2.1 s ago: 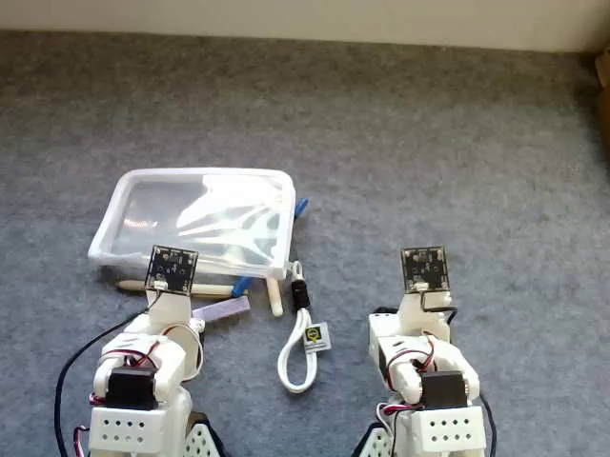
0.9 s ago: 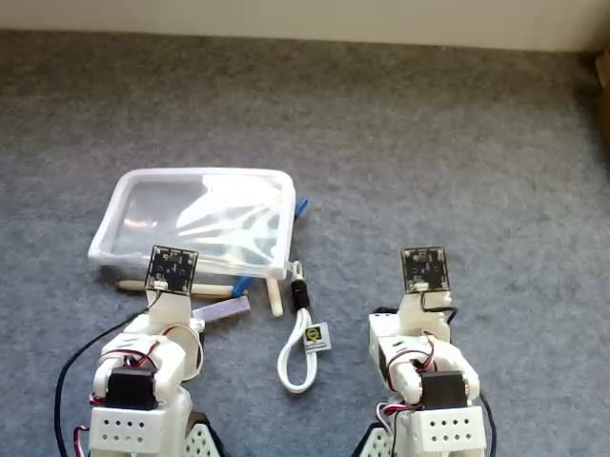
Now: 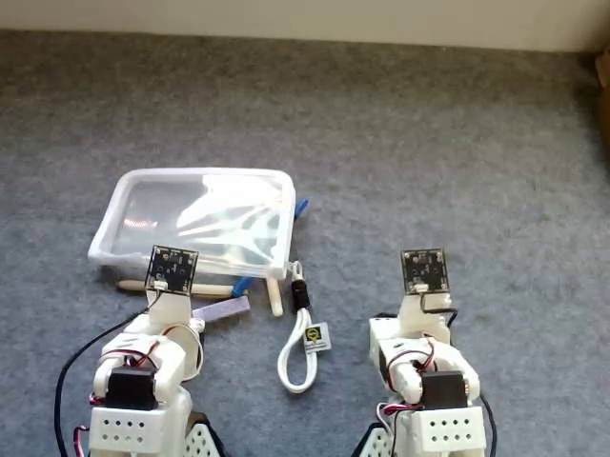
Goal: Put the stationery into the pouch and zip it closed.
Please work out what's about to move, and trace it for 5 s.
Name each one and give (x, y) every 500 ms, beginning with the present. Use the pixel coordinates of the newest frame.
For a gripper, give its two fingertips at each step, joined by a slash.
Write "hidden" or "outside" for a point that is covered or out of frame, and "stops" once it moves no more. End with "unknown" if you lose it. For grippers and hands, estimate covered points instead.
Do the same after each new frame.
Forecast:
translucent zipper pouch: (195, 222) (195, 222) (195, 222) (195, 222) (195, 222) (196, 222) (190, 226) (177, 228) (166, 222) (155, 217) (149, 216)
blue marker: (271, 247) (271, 247) (271, 247) (271, 247) (271, 247) (272, 247) (273, 248) (278, 252) (284, 256) (290, 260) (294, 262)
left gripper: (175, 303)/(182, 304) (139, 295)/(146, 295) (137, 295)/(147, 296) (136, 298)/(151, 300) (136, 299)/(151, 301) (136, 299)/(151, 301) (136, 299)/(151, 301) (120, 288)/(146, 286) (114, 281)/(141, 279) (107, 274)/(137, 272) (101, 269)/(131, 266)
right gripper: (401, 310)/(409, 309) (399, 282)/(410, 281) (364, 254)/(383, 250) (296, 287)/(329, 275) (289, 298)/(319, 285) (290, 300)/(312, 289) (294, 301)/(304, 296) (256, 277)/(267, 269) (243, 268)/(253, 260) (230, 259)/(240, 251) (220, 263)/(230, 255)

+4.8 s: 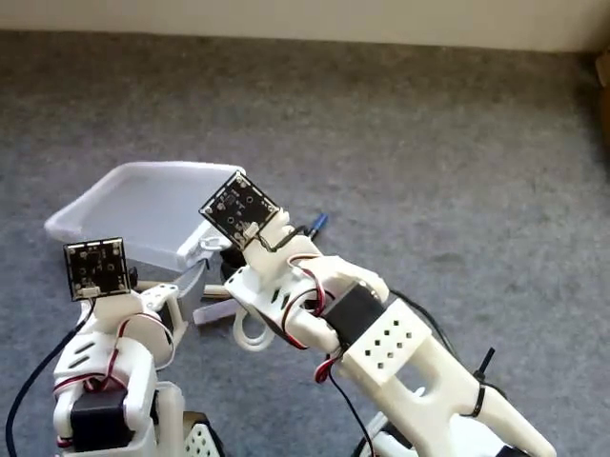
translucent zipper pouch: (149, 213) (150, 219) (149, 218) (151, 220) (151, 217) (148, 211) (153, 205) (188, 201) (193, 203) stops
left gripper: (103, 270)/(134, 268) (99, 268)/(127, 265) (105, 270)/(132, 268) (106, 272)/(131, 271) (109, 272)/(132, 270) (114, 269)/(134, 267) (119, 266)/(135, 264) (125, 264)/(132, 263) stops
right gripper: (222, 253)/(232, 246) (217, 277)/(227, 269) (216, 277)/(226, 269) (212, 271)/(221, 263) (210, 265)/(219, 257) (210, 258)/(220, 251) (211, 255)/(220, 247) (212, 262)/(221, 253) (234, 255)/(243, 247) (254, 247)/(263, 240) (271, 240)/(281, 232)

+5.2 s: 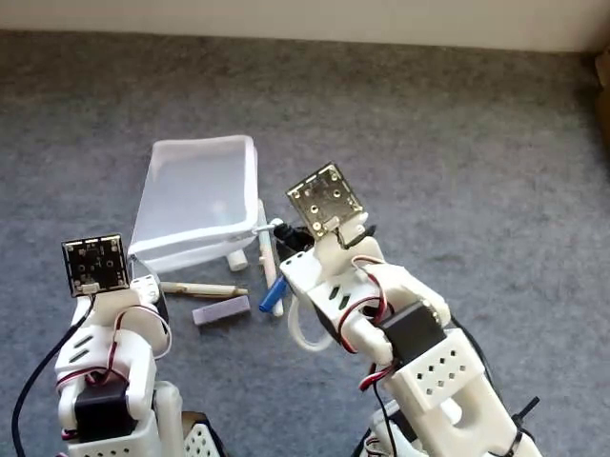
translucent zipper pouch: (197, 203) (215, 203) (212, 206) (207, 213) (188, 219) (190, 203) (185, 178) (168, 185) (160, 185) stops
left gripper: (122, 261)/(130, 260) (124, 261)/(132, 260) (126, 263)/(133, 262) (128, 262)/(136, 261) (121, 257)/(128, 256) (118, 228)/(126, 225) (113, 195)/(120, 191) (106, 199)/(113, 194) (99, 205)/(105, 200) stops
right gripper: (277, 237)/(288, 228) (279, 247)/(290, 238) (273, 253)/(287, 243) (284, 245)/(311, 234) (322, 229)/(356, 218) (327, 229)/(361, 221) (330, 233)/(360, 229) (320, 225)/(347, 225) (307, 219)/(333, 222) (300, 220)/(325, 225) (297, 220)/(321, 225)

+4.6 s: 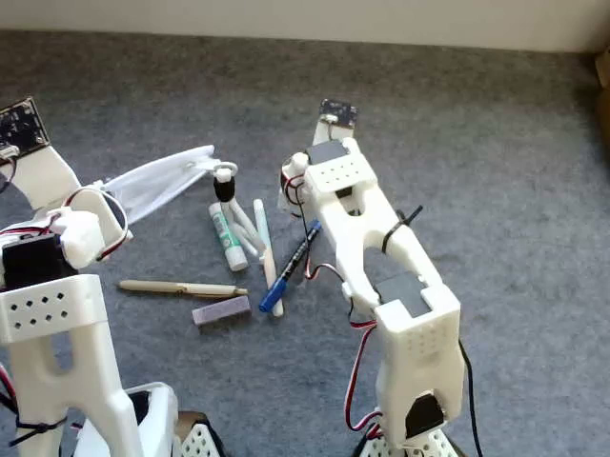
translucent zipper pouch: (158, 185) (158, 185) (158, 186) (160, 186) (161, 186) (162, 186) (162, 186) (162, 183) (163, 180) (168, 179) (169, 180)
blue marker: (294, 262) (294, 262) (294, 262) (294, 262) (295, 263) (297, 264) (300, 264) (296, 262) (280, 249) (251, 213) (207, 185)
left gripper: (97, 206)/(104, 201) (98, 206)/(104, 201) (98, 207)/(105, 202) (100, 207)/(106, 202) (101, 206)/(108, 201) (103, 205)/(110, 200) (103, 205)/(110, 200) (103, 203)/(110, 198) (105, 201)/(112, 196) (111, 200)/(117, 195) (112, 203)/(119, 199)
right gripper: (298, 221)/(323, 226) (296, 220)/(321, 225) (295, 220)/(320, 225) (295, 225)/(321, 229) (298, 228)/(319, 232) (305, 231)/(315, 234) (308, 225)/(318, 228) (300, 213)/(311, 216) (281, 192)/(294, 193) (248, 160)/(265, 157) (195, 136)/(214, 128)

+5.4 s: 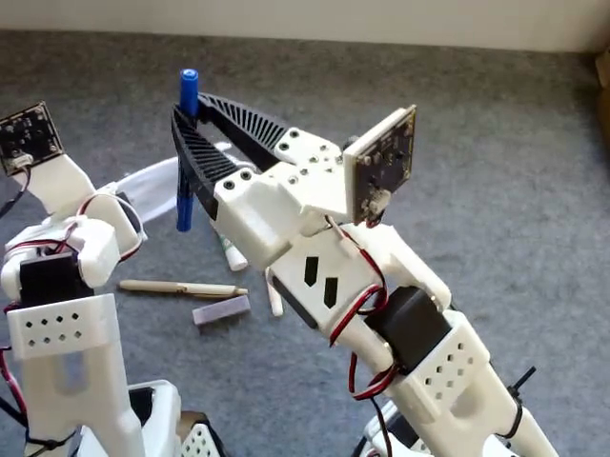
translucent zipper pouch: (173, 182) (173, 183) (173, 185) (173, 186) (173, 186) (173, 186) (173, 186) (171, 186) (161, 185) (147, 186) (132, 187)
blue marker: (187, 150) (185, 147) (184, 144) (180, 147) (173, 159) (164, 174) (155, 189) (140, 198) (134, 198) (121, 202) (108, 205)
left gripper: (114, 206)/(121, 201) (115, 206)/(121, 202) (115, 207)/(122, 202) (115, 208)/(122, 203) (115, 208)/(122, 203) (115, 208)/(122, 203) (116, 208)/(122, 203) (114, 208)/(120, 203) (104, 209)/(111, 204) (91, 211)/(97, 206) (77, 214)/(84, 208)
right gripper: (176, 108)/(197, 96) (174, 111)/(195, 99) (173, 114)/(193, 103) (169, 123)/(188, 112) (162, 139)/(180, 129) (155, 159)/(174, 149) (161, 180)/(182, 163) (183, 200)/(205, 172) (215, 218)/(237, 190) (234, 226)/(257, 207) (253, 234)/(277, 223)

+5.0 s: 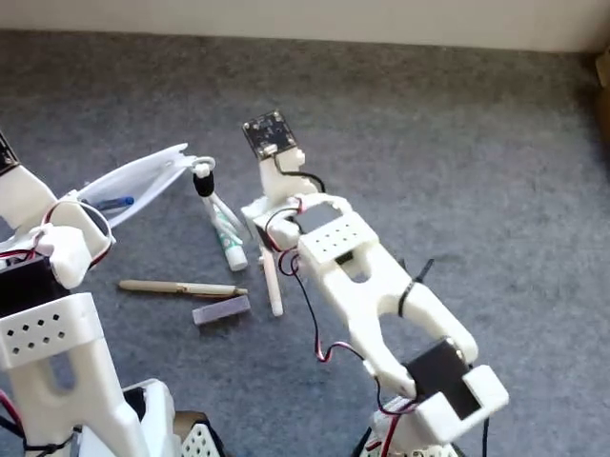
translucent zipper pouch: (132, 187) (132, 187) (132, 187) (132, 187) (132, 187) (132, 187) (132, 187) (132, 187) (148, 187) (157, 187) (168, 188)
blue marker: (108, 205) (108, 205) (108, 205) (108, 205) (108, 205) (108, 205) (108, 205) (108, 205) (121, 202) (132, 199) (143, 198)
pastel pen: (268, 257) (268, 257) (276, 262) (292, 271) (309, 273) (316, 285) (316, 284) (320, 273) (321, 264) (317, 253) (292, 241)
left gripper: (77, 214)/(84, 208) (77, 214)/(84, 208) (77, 214)/(84, 208) (77, 214)/(84, 208) (77, 214)/(84, 208) (77, 214)/(84, 208) (77, 214)/(84, 208) (77, 214)/(84, 208) (92, 210)/(98, 205) (100, 209)/(107, 204) (108, 208)/(115, 203)
right gripper: (253, 234)/(277, 223) (255, 238)/(276, 228) (262, 242)/(274, 236) (275, 248)/(285, 243) (287, 244)/(300, 237) (289, 250)/(306, 242) (292, 248)/(302, 243) (295, 235)/(306, 230) (298, 226)/(309, 221) (294, 209)/(306, 204) (271, 205)/(287, 196)

